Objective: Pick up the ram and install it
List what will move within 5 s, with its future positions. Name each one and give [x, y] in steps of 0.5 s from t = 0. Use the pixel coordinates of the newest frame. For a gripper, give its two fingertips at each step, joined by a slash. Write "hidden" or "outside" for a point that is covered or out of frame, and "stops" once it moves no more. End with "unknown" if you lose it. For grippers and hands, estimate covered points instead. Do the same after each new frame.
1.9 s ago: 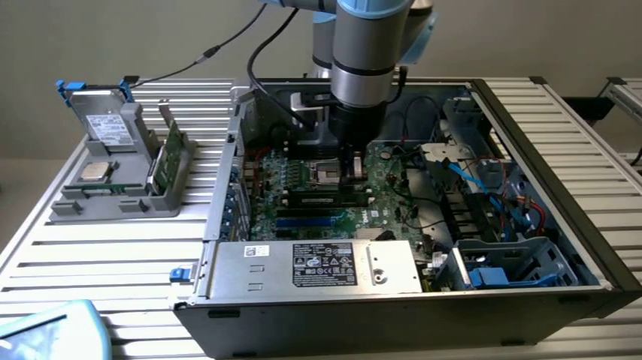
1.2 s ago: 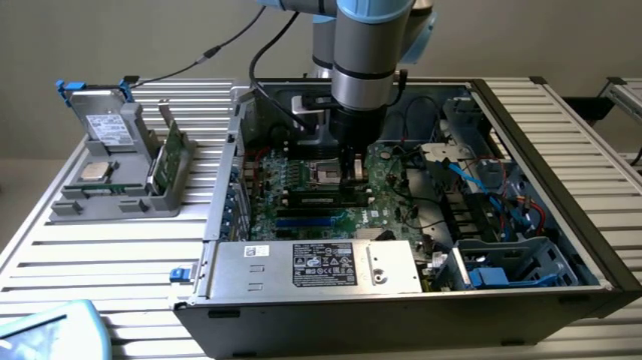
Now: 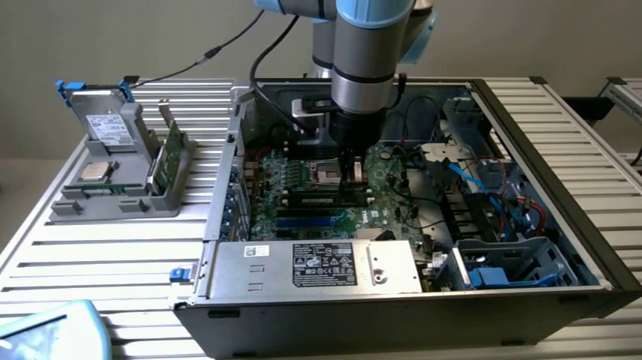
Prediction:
gripper: [345, 193]/[345, 194] [345, 194]/[345, 194] [344, 193]/[344, 194] [342, 190]/[342, 191] [337, 189]/[337, 189] [329, 189]/[329, 189] [325, 189]/[325, 190] [322, 189]/[322, 190] stops

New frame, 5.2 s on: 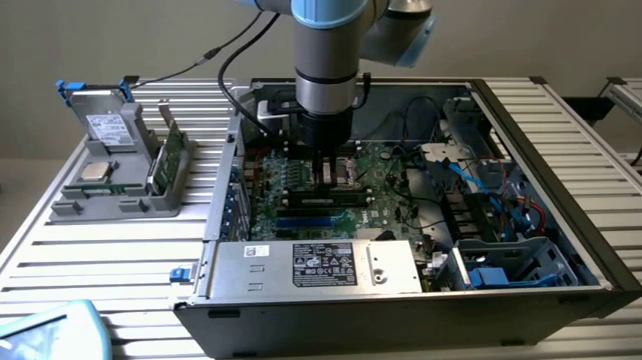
gripper: [321, 194]/[321, 194] [321, 195]/[321, 195] [322, 193]/[322, 193] [322, 190]/[322, 190] [327, 189]/[328, 189] [332, 187]/[332, 187] stops

